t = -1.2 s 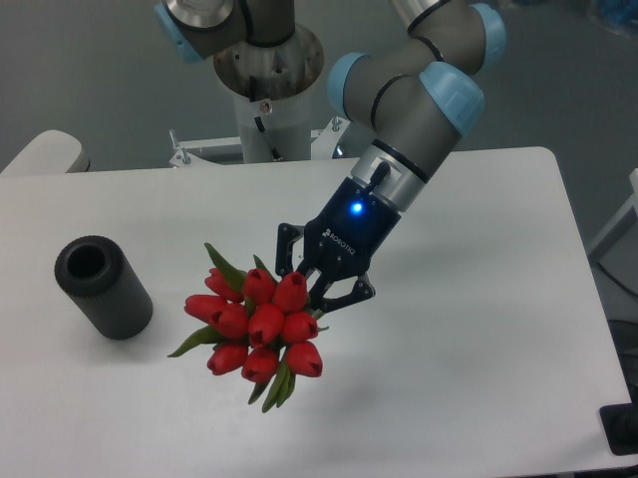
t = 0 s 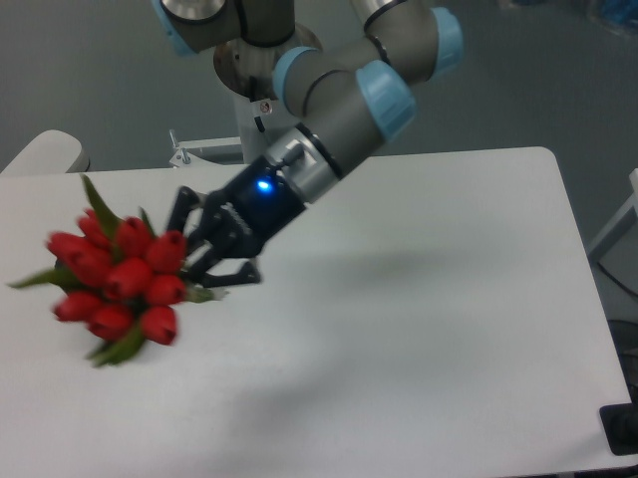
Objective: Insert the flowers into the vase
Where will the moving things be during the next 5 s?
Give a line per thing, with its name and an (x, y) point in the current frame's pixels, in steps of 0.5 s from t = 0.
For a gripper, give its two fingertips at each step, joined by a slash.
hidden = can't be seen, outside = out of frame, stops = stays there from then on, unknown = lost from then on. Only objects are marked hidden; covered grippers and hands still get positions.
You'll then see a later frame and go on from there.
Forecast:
red tulip bouquet: (118, 279) (67, 206) (35, 155) (27, 153) (26, 166) (38, 187) (45, 209) (49, 226) (50, 239) (51, 250) (51, 251)
gripper: (162, 297)/(154, 288) (90, 231)/(86, 221) (29, 187)/(27, 177) (6, 176)/(5, 167) (21, 200)/(20, 191) (41, 221)/(39, 211) (58, 239)/(57, 230) (73, 255)/(70, 244) (93, 275)/(81, 222) (118, 272)/(100, 218) (224, 286)/(191, 240)

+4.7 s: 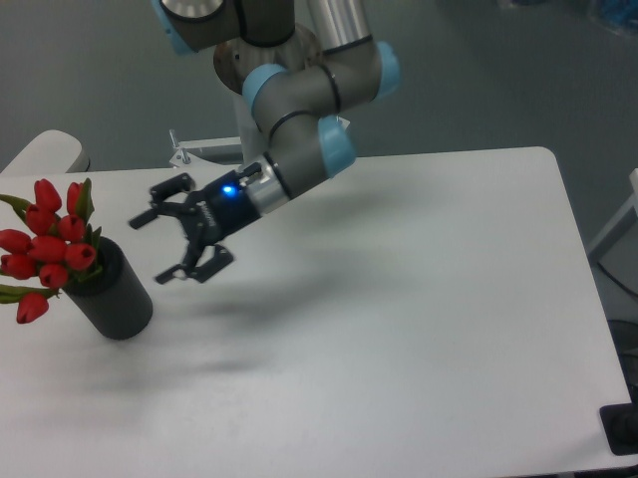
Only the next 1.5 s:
gripper: (155, 278)/(132, 226) (292, 292)/(251, 253) (420, 304)/(366, 269) (451, 299)/(403, 254)

